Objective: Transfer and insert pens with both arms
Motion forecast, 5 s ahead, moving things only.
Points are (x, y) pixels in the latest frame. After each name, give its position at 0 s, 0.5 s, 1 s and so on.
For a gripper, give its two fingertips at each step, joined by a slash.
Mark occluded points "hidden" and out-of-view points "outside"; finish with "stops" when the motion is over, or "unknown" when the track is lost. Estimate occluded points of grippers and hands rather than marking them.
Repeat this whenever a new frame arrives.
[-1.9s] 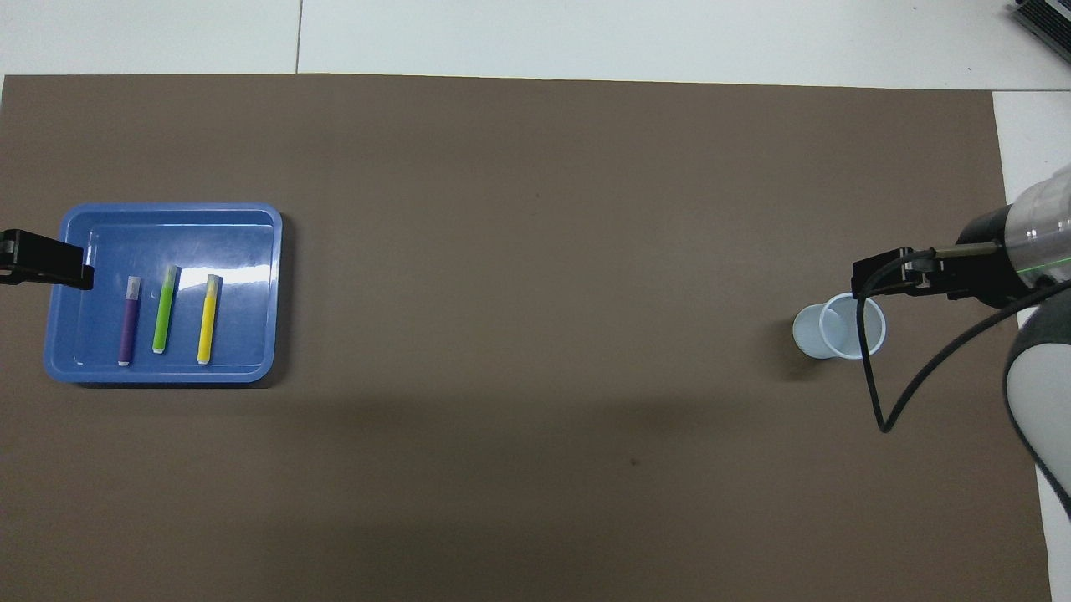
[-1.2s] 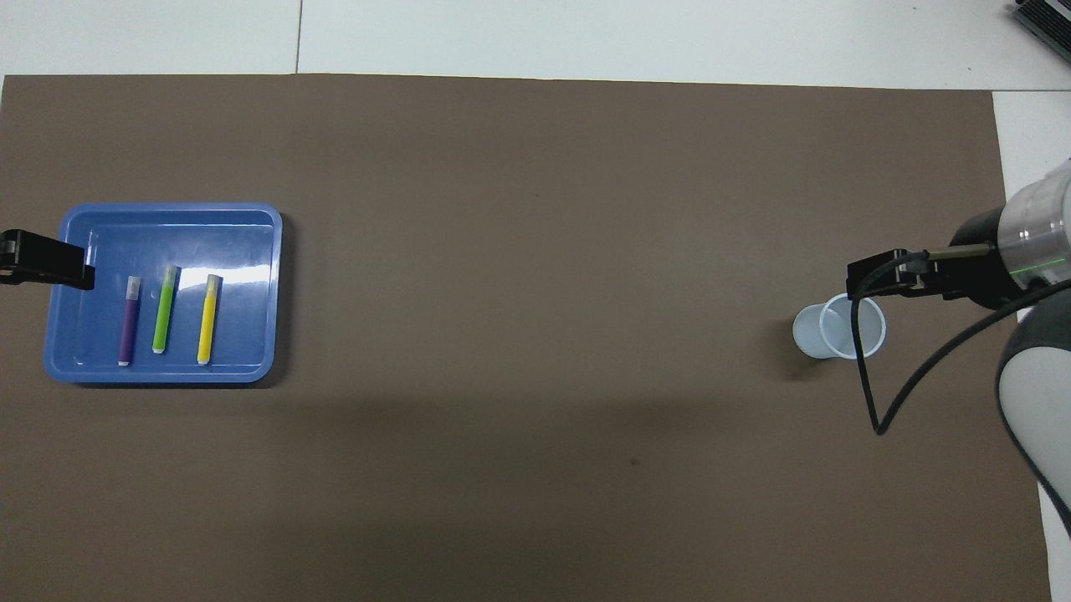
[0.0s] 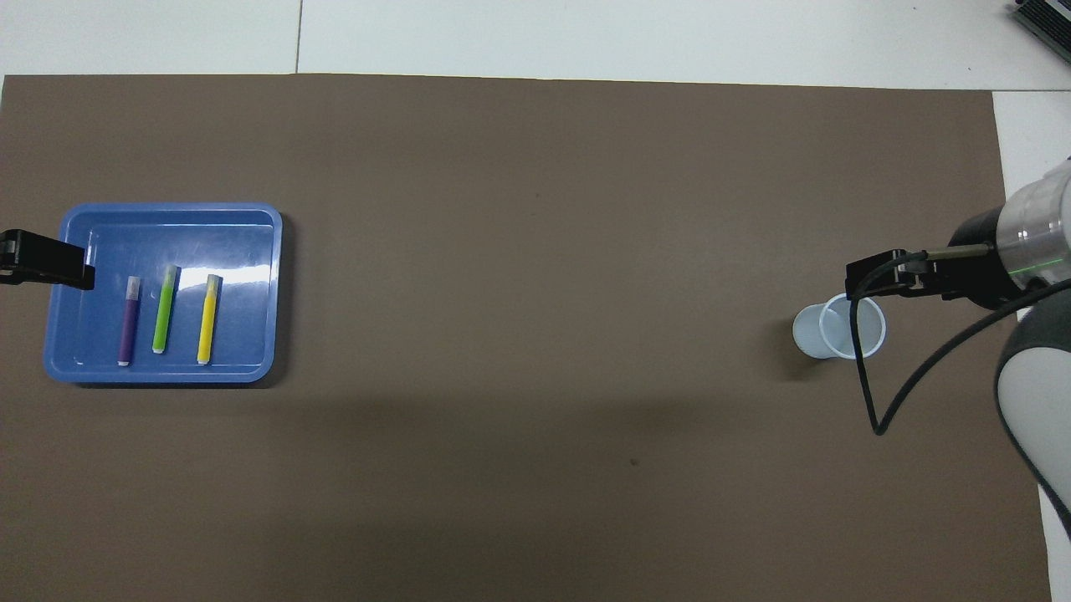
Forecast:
robot's left gripper: (82, 277)/outside (89, 271)/outside (108, 272)/(17, 284) (143, 274)/(61, 285) (179, 280)/(106, 290) (196, 274)/(129, 282) (211, 279)/(149, 287) (223, 291)/(169, 297) (229, 302)/(178, 308) (227, 306)/(188, 310) (216, 306)/(206, 307)
robot's right gripper: (942, 289)/(853, 289) (942, 289)/(853, 289) (939, 289)/(850, 290) (906, 294)/(822, 295) (874, 277)/(795, 276) (769, 289)/(697, 279) (714, 280)/(651, 253) (678, 288)/(619, 255) (641, 308)/(581, 273) (597, 316)/(537, 281) (595, 317)/(535, 281)

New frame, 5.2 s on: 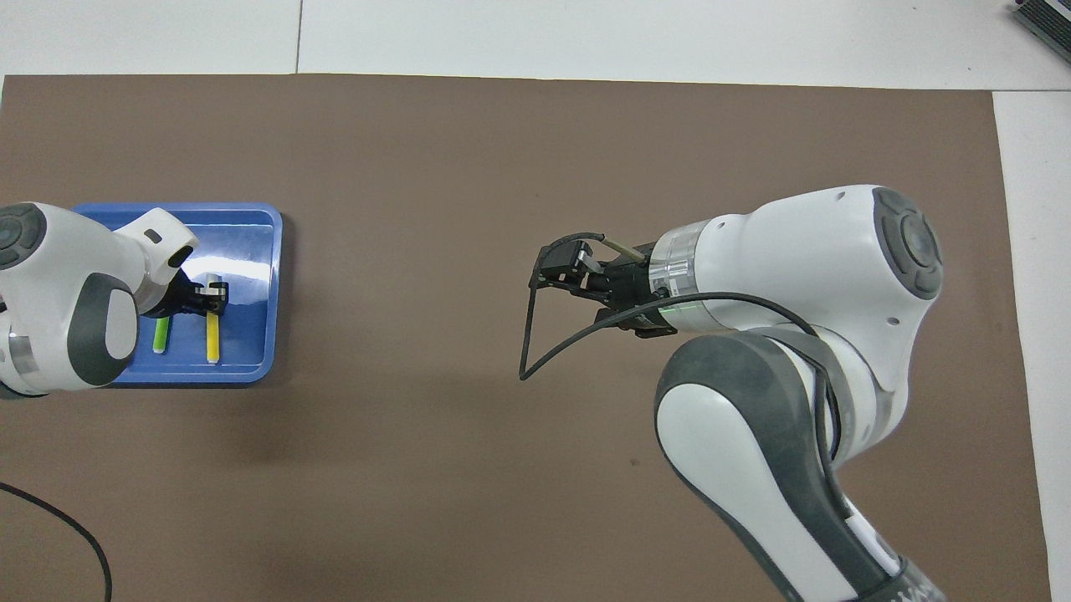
yellow pen: (212, 318) (212, 317) (204, 281) (238, 244) (287, 247) (369, 272) (377, 280) stops
robot's left gripper: (216, 306)/(206, 307) (208, 297)/(197, 298) (197, 247)/(186, 252) (229, 226)/(220, 236) (274, 231)/(269, 243) (358, 257)/(353, 269) (373, 273)/(369, 286) stops
robot's right gripper: (595, 317)/(535, 281) (589, 316)/(531, 278) (589, 315)/(531, 277) (572, 323)/(515, 281) (534, 317)/(487, 265) (466, 321)/(431, 257) (465, 322)/(433, 258) (431, 331)/(401, 281) (423, 322)/(404, 290) (423, 319)/(404, 287) (420, 308)/(408, 287)

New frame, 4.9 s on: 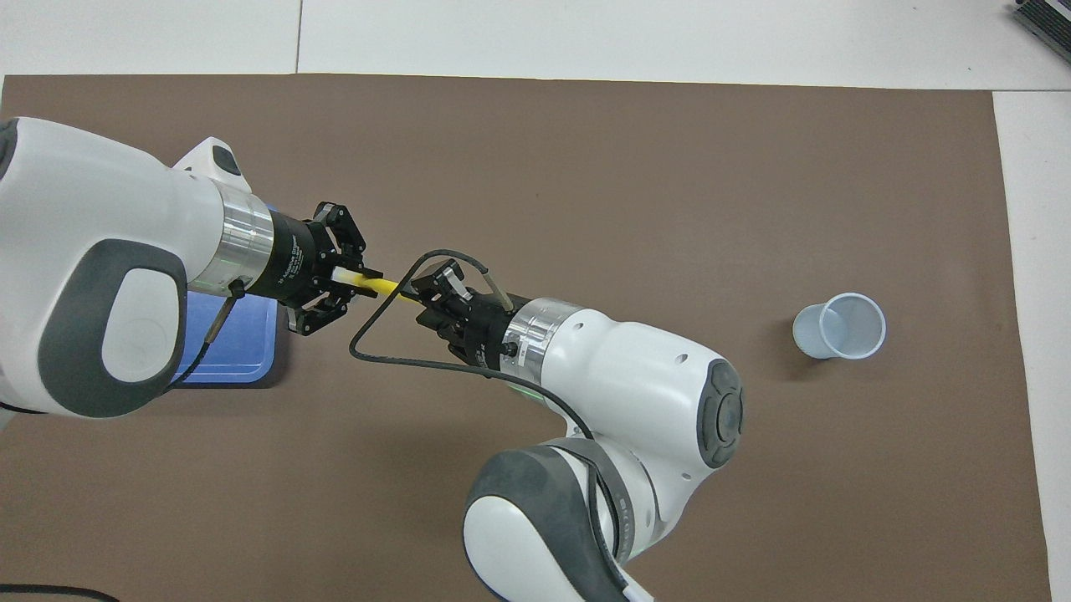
yellow pen: (380, 286) (380, 287) (380, 288) (396, 293) (436, 315) (536, 341) (631, 345) (821, 336) (855, 307) (865, 309) (845, 321)
robot's left gripper: (372, 274)/(369, 288) (373, 276)/(369, 289) (373, 275)/(369, 289) (374, 256)/(360, 306) (377, 270)/(354, 314) (310, 300)/(272, 324) (219, 310)/(180, 317) (196, 309)/(158, 311) (191, 296)/(155, 296) (183, 290)/(146, 291) (184, 290)/(149, 290)
robot's right gripper: (421, 311)/(407, 286) (417, 303)/(410, 289) (417, 302)/(410, 289) (418, 302)/(411, 290) (443, 324)/(432, 316) (539, 345)/(525, 343) (739, 349)/(726, 355) (855, 308)/(845, 320) (871, 287)/(864, 300) (882, 299)/(875, 311) (895, 301)/(866, 343)

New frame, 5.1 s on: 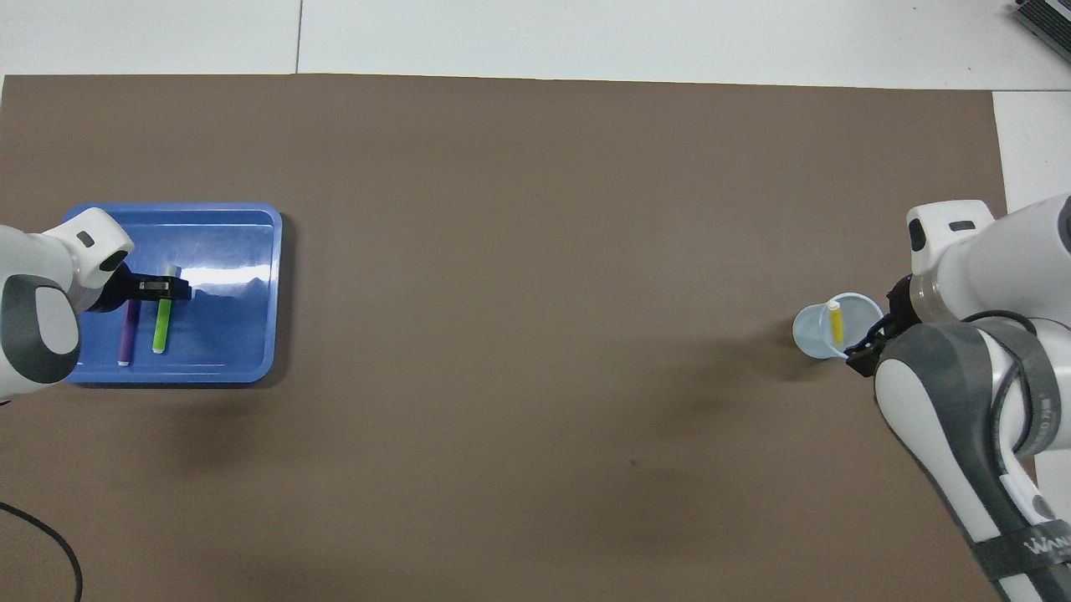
green pen: (166, 309) (166, 309) (164, 308) (161, 298) (165, 285) (201, 273) (242, 263) (297, 271) (319, 276) (343, 287) (360, 298)
robot's left gripper: (183, 291)/(147, 291) (183, 290)/(148, 290) (168, 288)/(158, 288) (171, 283)/(160, 283) (164, 264)/(153, 267) (194, 249)/(185, 257) (227, 241)/(222, 253) (279, 258)/(276, 272) (312, 270)/(312, 285) (339, 282)/(340, 297) (345, 287)/(345, 302)
robot's right gripper: (892, 301)/(853, 352) (859, 319)/(811, 361) (779, 340)/(724, 363) (731, 359)/(671, 361) (694, 368)/(633, 351) (677, 365)/(619, 339) (641, 349)/(591, 312) (541, 345)/(496, 292) (489, 349)/(447, 290) (425, 355)/(383, 292) (403, 334)/(366, 276)

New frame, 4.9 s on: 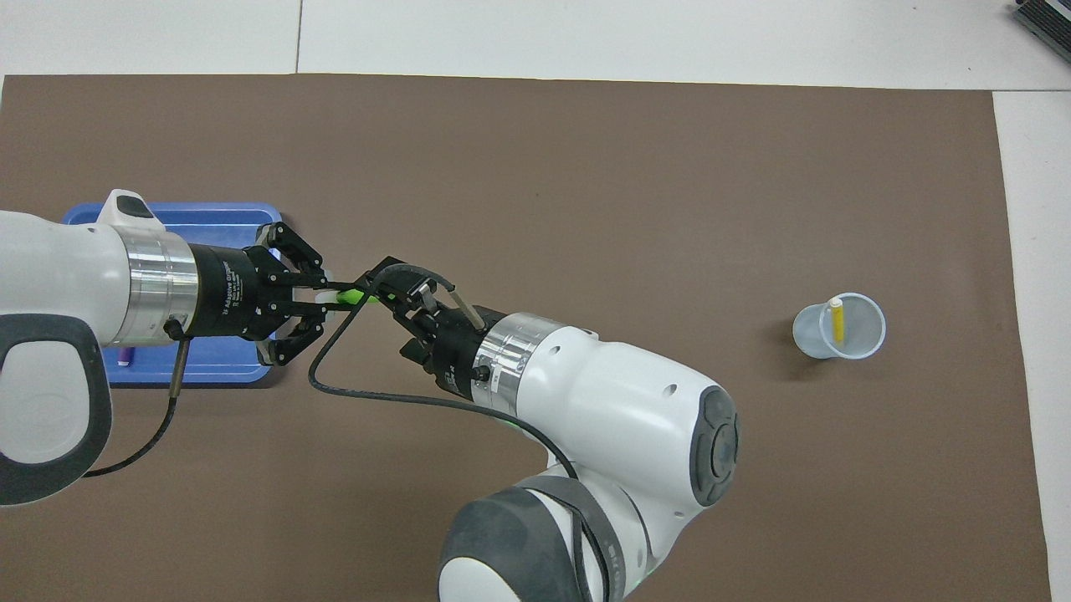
green pen: (360, 298) (360, 299) (358, 299) (358, 301) (358, 301) (385, 308) (460, 328) (505, 339) hidden hidden (857, 299)
robot's left gripper: (345, 287)/(346, 301) (345, 288)/(346, 303) (345, 288)/(345, 303) (345, 290)/(345, 304) (344, 289)/(345, 304) (336, 267)/(337, 326) (335, 300)/(313, 363) (228, 342)/(180, 379) (122, 358)/(65, 369) (108, 336)/(53, 340) (118, 316)/(66, 320)
robot's right gripper: (405, 344)/(363, 282) (397, 324)/(367, 278) (391, 311)/(374, 284) (387, 302)/(378, 288) (387, 301)/(378, 287) (395, 303)/(385, 292) (472, 318)/(460, 313) (569, 332)/(556, 334) (702, 322)/(691, 331) (835, 292)/(828, 305) (862, 287)/(856, 300)

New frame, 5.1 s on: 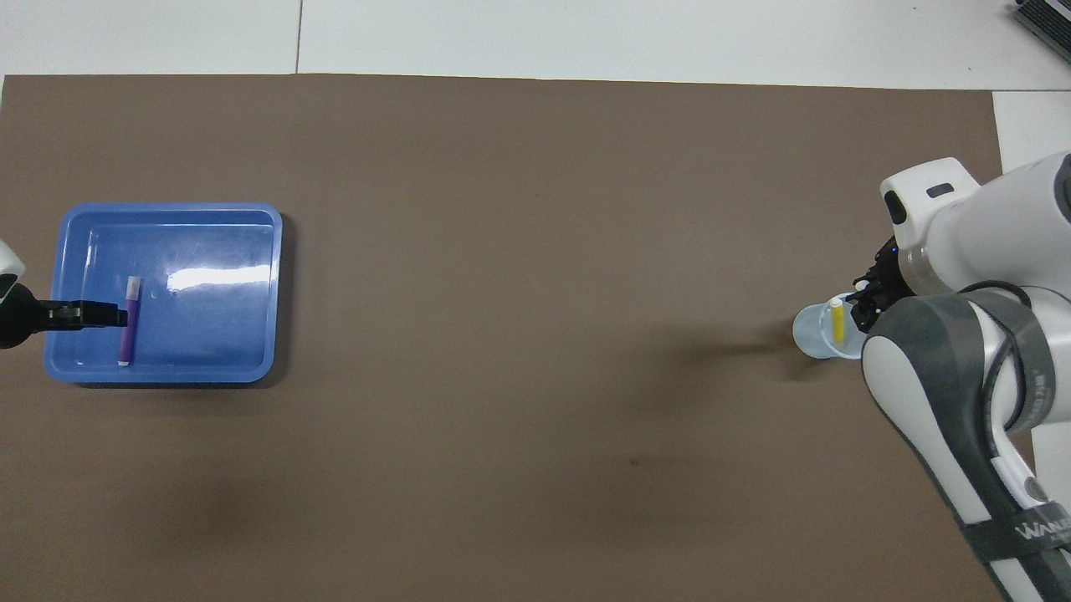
green pen: (857, 299) (858, 303) (847, 314) (833, 323) (833, 323) hidden hidden hidden hidden hidden (833, 323)
purple pen: (129, 321) (129, 321) (129, 321) (129, 321) (128, 321) (129, 318) (150, 306) (190, 304) (232, 298) (278, 301) (326, 311)
robot's left gripper: (120, 313)/(70, 316) (139, 306)/(91, 307) (142, 307)/(102, 308) (139, 304)/(110, 305) (128, 302)/(117, 303) (142, 296)/(132, 297) (143, 285)/(133, 289) (185, 283)/(178, 292) (227, 282)/(222, 295) (267, 288)/(265, 303) (309, 302)/(309, 317)
robot's right gripper: (865, 289)/(859, 302) (859, 298)/(853, 311) (878, 275)/(852, 332) (863, 279)/(831, 339) (829, 301)/(786, 351) (766, 329)/(712, 359) (710, 357)/(646, 368) (654, 367)/(592, 352) (607, 360)/(551, 323) (548, 355)/(499, 303) (484, 364)/(438, 305)

